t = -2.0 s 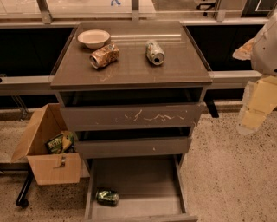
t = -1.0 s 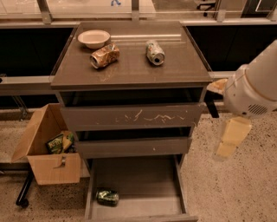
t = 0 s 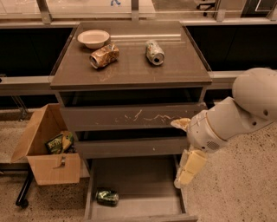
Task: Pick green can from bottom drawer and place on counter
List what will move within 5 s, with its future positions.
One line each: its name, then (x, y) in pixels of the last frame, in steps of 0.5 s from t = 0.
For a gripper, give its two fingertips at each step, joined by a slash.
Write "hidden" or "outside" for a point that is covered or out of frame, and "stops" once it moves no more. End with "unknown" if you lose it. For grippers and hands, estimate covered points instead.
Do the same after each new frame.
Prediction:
robot gripper: (171, 124)/(178, 186) (167, 136)/(176, 193) (164, 149)/(173, 201) (160, 161)/(169, 208) (153, 165)/(160, 209) (144, 166)/(149, 208) (133, 169)/(136, 211) (129, 170)/(131, 210) (124, 170)/(125, 209) (118, 172)/(118, 209) (113, 174)/(112, 209)

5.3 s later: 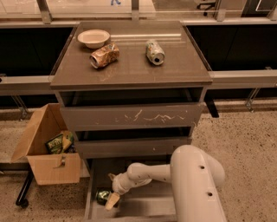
green can: (107, 197) (107, 197) (107, 197) (108, 196) (109, 195) (115, 190) (123, 186) (123, 185) (122, 183) (121, 180) (121, 176)
robot gripper: (109, 175)/(107, 209) (108, 177)/(106, 211) (106, 182)/(105, 208) (105, 187)/(104, 204) (106, 185)/(106, 202) (111, 182)/(111, 197) (119, 178)/(119, 194) (118, 177)/(119, 193) (116, 175)/(117, 192) (115, 170)/(116, 189) (115, 166)/(117, 187)

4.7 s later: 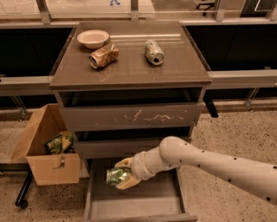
green can: (121, 177) (121, 176) (122, 161) (119, 129) (116, 118) (116, 103) (119, 80) (119, 68) (121, 61) (124, 56) (127, 57)
robot gripper: (115, 166)/(117, 187) (115, 166)/(118, 187) (116, 151)/(119, 172) (112, 119)/(113, 140) (110, 108)/(111, 130) (109, 92)/(109, 114) (112, 68)/(111, 89) (114, 56)/(110, 75) (117, 50)/(112, 67) (120, 46)/(114, 61) (123, 47)/(116, 61)

